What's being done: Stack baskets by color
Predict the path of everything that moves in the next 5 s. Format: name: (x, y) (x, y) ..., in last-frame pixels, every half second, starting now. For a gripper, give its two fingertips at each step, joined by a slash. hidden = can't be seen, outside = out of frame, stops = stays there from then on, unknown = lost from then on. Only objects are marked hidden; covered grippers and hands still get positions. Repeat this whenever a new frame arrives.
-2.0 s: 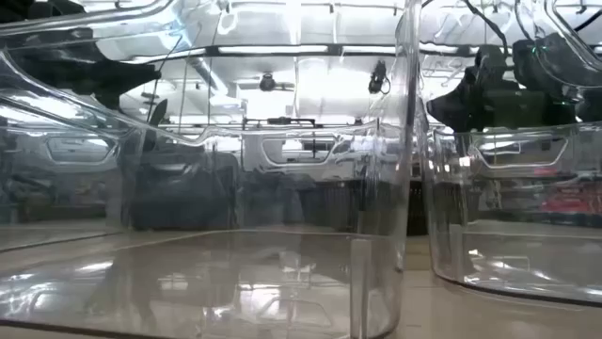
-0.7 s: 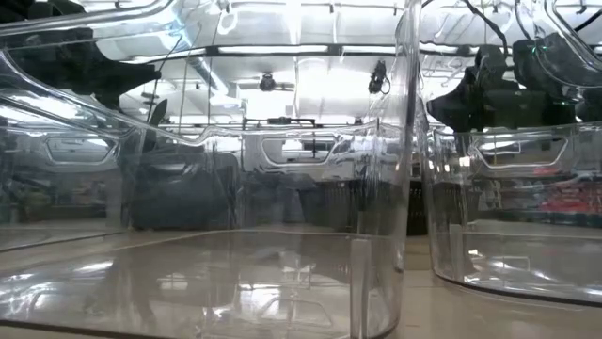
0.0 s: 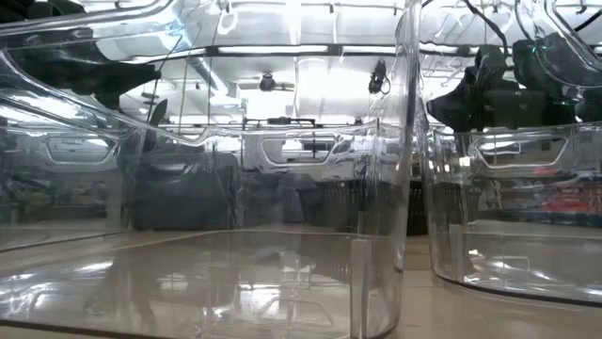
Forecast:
robot's right gripper: (411, 108)/(411, 109) (411, 108)/(411, 109) (411, 108)/(411, 109) (411, 108)/(411, 109) (411, 108)/(411, 109) (411, 107)/(410, 108) (413, 93)/(413, 94) (416, 68)/(416, 68) (373, 86)/(373, 86) (358, 67)/(358, 67) (338, 48)/(338, 48)

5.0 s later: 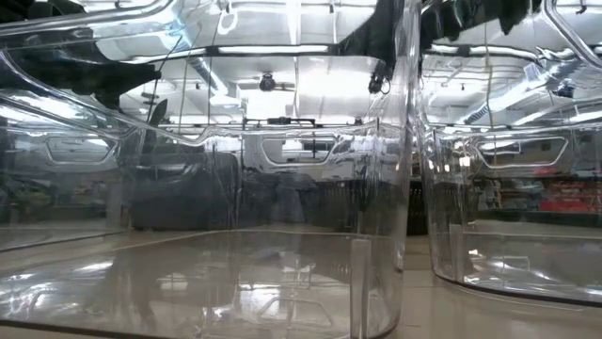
robot's right gripper: (338, 48)/(338, 48) (312, 54)/(312, 56) outside outside outside (333, 19)/(334, 31) (321, 40)/(323, 50) (369, 58)/(369, 65) (450, 81)/(447, 85) (515, 81)/(512, 89) (523, 106)/(511, 120)

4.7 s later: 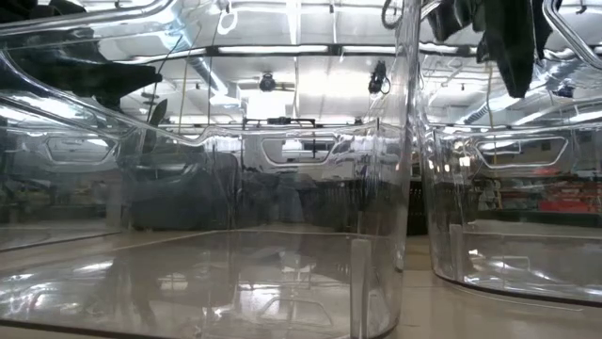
clear plastic bin: (519, 179) (519, 179) (519, 179) (519, 177) (519, 174) (501, 131) (479, 78) (445, 34) (412, 22) (371, 24) (334, 34)
clear plastic bin: (211, 179) (211, 179) (211, 179) (211, 179) (211, 179) (204, 179) (195, 179) stops
robot's right gripper: (521, 97)/(516, 106) (509, 114)/(502, 123) (529, 158)/(524, 160) (529, 177)/(525, 178) (521, 178)/(520, 179) (529, 166)/(529, 166) (501, 81)/(501, 81) (449, 15)/(449, 15) outside outside (343, 18)/(343, 18)

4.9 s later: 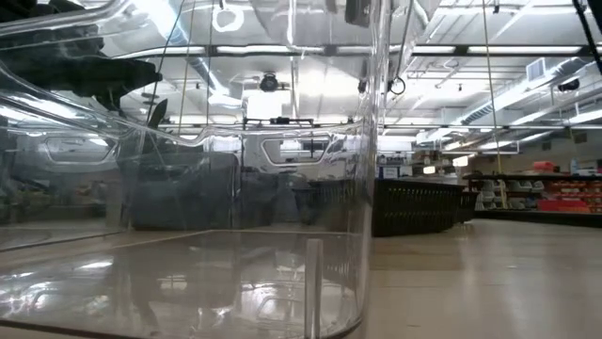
clear plastic bin: (339, 33) (313, 37) (288, 42) (266, 51) (255, 79) (240, 106) (240, 127) stops
clear plastic bin: (192, 179) (192, 179) (192, 179) (202, 180) (244, 185) stops
robot's right gripper: (355, 18)/(355, 18) (325, 19)/(325, 19) (307, 48)/(307, 48) (311, 41)/(311, 41) (328, 94)/(328, 95) (329, 100)/(331, 105) (329, 100)/(331, 110) (326, 52)/(327, 64) (351, 27)/(351, 40) outside/(373, 9) (383, 2)/(384, 10)

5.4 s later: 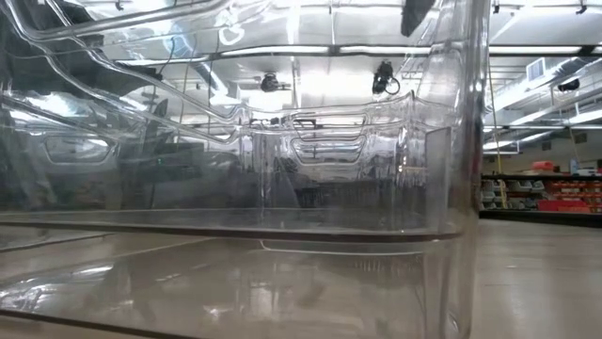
black slotted basket: (388, 206) (388, 206) (388, 206) (388, 206) (388, 206) (388, 206) (392, 202) (406, 168) (418, 111) (420, 142) (423, 173)
robot's right gripper: (410, 30)/(409, 37) (422, 51)/(426, 58) (433, 129)/(437, 129) (442, 174)/(449, 174) (437, 193)/(445, 193) (443, 211)/(450, 211) (456, 208)/(457, 208) (453, 158)/(453, 158) (452, 120)/(452, 120) (461, 130)/(462, 130) (453, 158)/(454, 158)

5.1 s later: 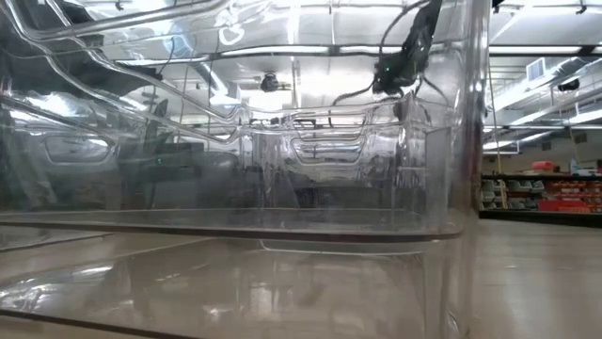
black slotted basket: (423, 179) (435, 198) (448, 202) stops
robot's right gripper: (453, 162)/(453, 162) (473, 183)/(475, 183) (487, 179)/(494, 176) (442, 144)/(453, 144) (359, 118)/(369, 124) (351, 153)/(360, 157) (355, 181)/(357, 181) (356, 192)/(354, 191) (352, 189)/(350, 187) (354, 156)/(353, 158) (393, 156)/(379, 158)

